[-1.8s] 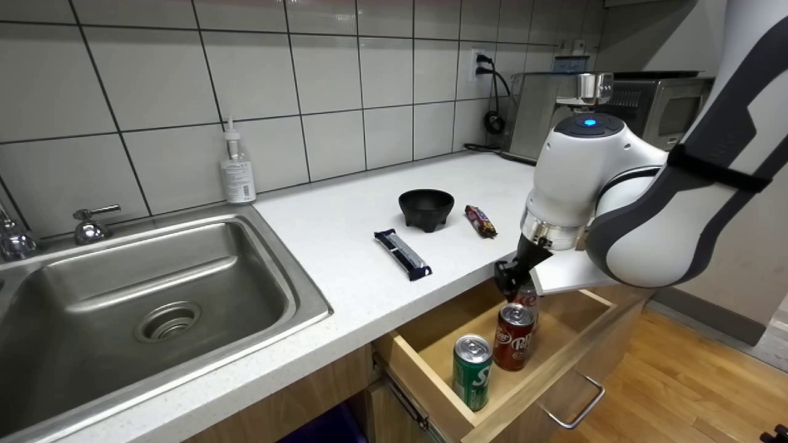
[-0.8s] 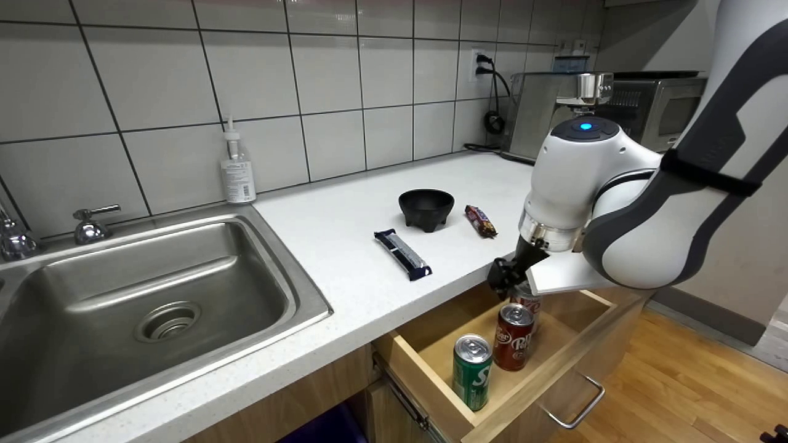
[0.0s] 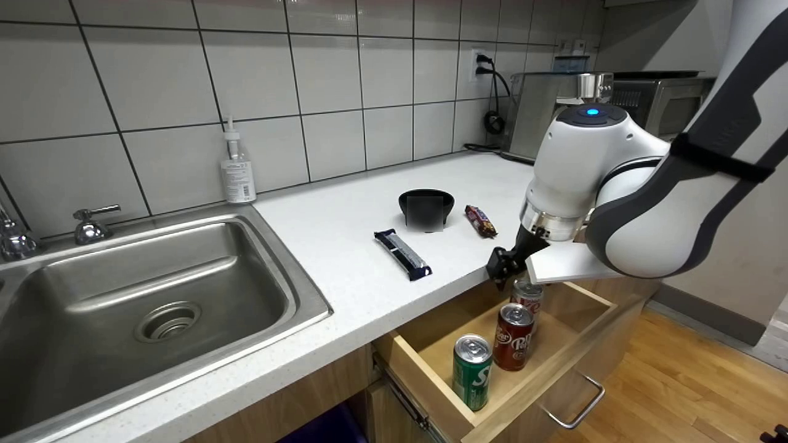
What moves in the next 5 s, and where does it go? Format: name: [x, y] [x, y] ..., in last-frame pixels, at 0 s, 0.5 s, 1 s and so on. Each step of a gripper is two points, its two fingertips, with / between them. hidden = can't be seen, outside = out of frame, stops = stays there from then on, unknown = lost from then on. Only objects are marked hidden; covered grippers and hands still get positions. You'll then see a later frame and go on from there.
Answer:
gripper: [544, 281]/[501, 288] [553, 277]/[508, 282] [565, 274]/[518, 277] [584, 265]/[538, 273] [584, 246]/[545, 260] [587, 244]/[554, 260] [601, 249]/[568, 264] [607, 249]/[573, 264] [607, 249]/[573, 264] [609, 256]/[575, 272] [619, 277]/[587, 296]

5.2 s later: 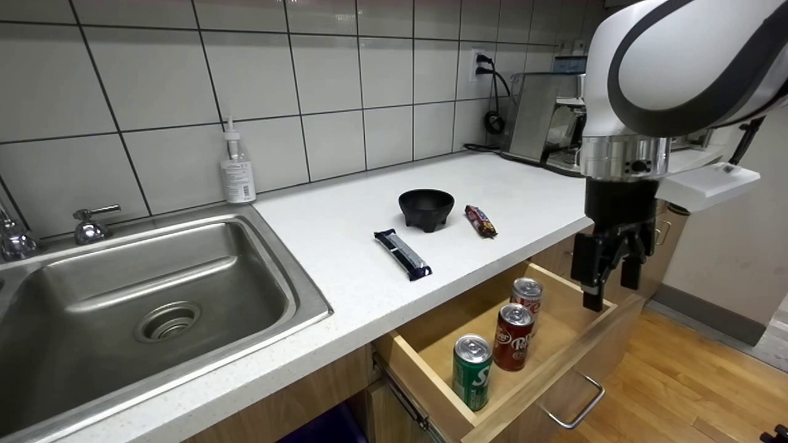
silver Diet Coke can: [523, 308] [523, 308] [523, 308] [523, 308] [523, 308] [523, 308] [521, 306] [517, 302] [511, 299] [505, 295] [500, 292]
red Dr Pepper can: [512, 337] [512, 337] [512, 337] [512, 337] [512, 337] [512, 337] [510, 335] [504, 330] [496, 325] [489, 320] [481, 315]
green Sprite can: [472, 372] [472, 372] [472, 372] [472, 372] [472, 372] [472, 372] [469, 369] [463, 363] [456, 357] [448, 350] [441, 344]
wooden drawer with metal handle: [505, 352] [505, 352] [505, 352] [505, 352] [505, 352] [505, 352] [502, 351] [497, 348] [491, 345] [485, 341] [479, 338]
gripper: [627, 288]/[595, 309] [642, 315]/[613, 342] [652, 332]/[626, 363] [646, 339]/[625, 373] [626, 347]/[607, 383] [612, 356]/[592, 392] [604, 356]/[584, 391] [593, 346]/[573, 381] [587, 337]/[563, 368] [576, 325]/[548, 353] [563, 318]/[535, 343]

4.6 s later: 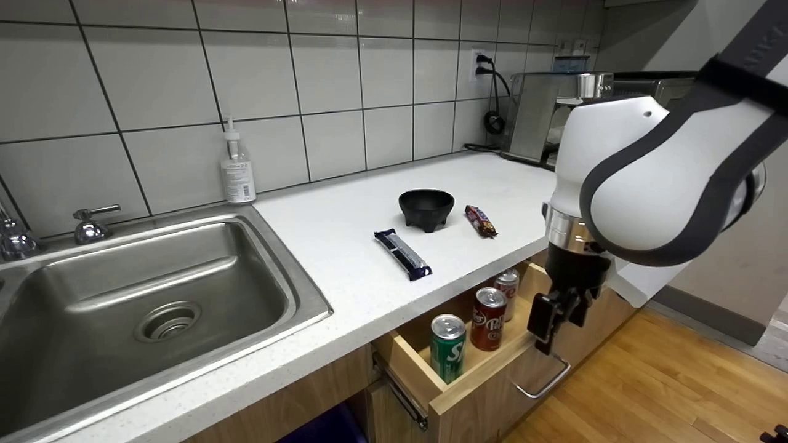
silver Diet Coke can: [504, 294] [499, 291] [494, 288] [491, 287] [487, 284] [483, 281] stops
red Dr Pepper can: [488, 319] [480, 314] [472, 309] [468, 306] [464, 304] [460, 301] [455, 298] stops
green Sprite can: [447, 348] [440, 343] [432, 337] [428, 334] [424, 331] [420, 328] stops
wooden drawer with metal handle: [484, 341] [478, 337] [472, 333] [468, 331] [464, 328] [460, 326] stops
gripper: [573, 323]/[545, 350] [560, 316]/[532, 341] [550, 311]/[522, 335] [544, 307]/[515, 330] [538, 303]/[510, 326] [531, 299]/[503, 320] [525, 293]/[497, 313] [524, 291]/[496, 311] [525, 291]/[497, 311] [531, 293]/[503, 314] [555, 308]/[525, 332]

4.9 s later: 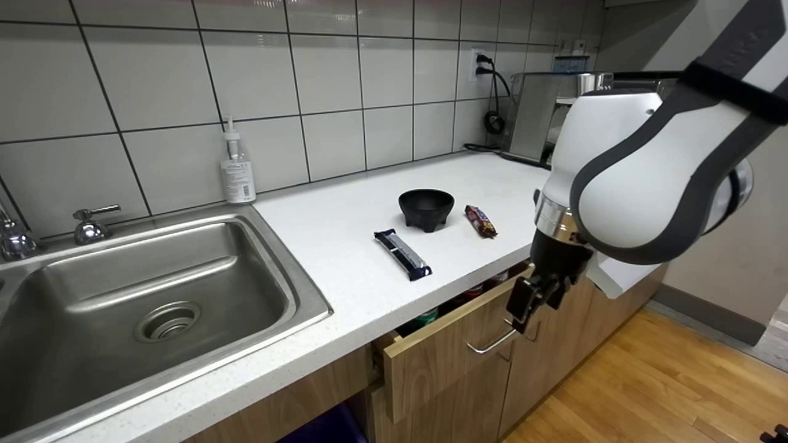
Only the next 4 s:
gripper: [549, 305]/[520, 329] [567, 303]/[533, 327] [572, 277]/[537, 298] [581, 250]/[545, 270] [598, 237]/[564, 256] [608, 233]/[576, 253] stops

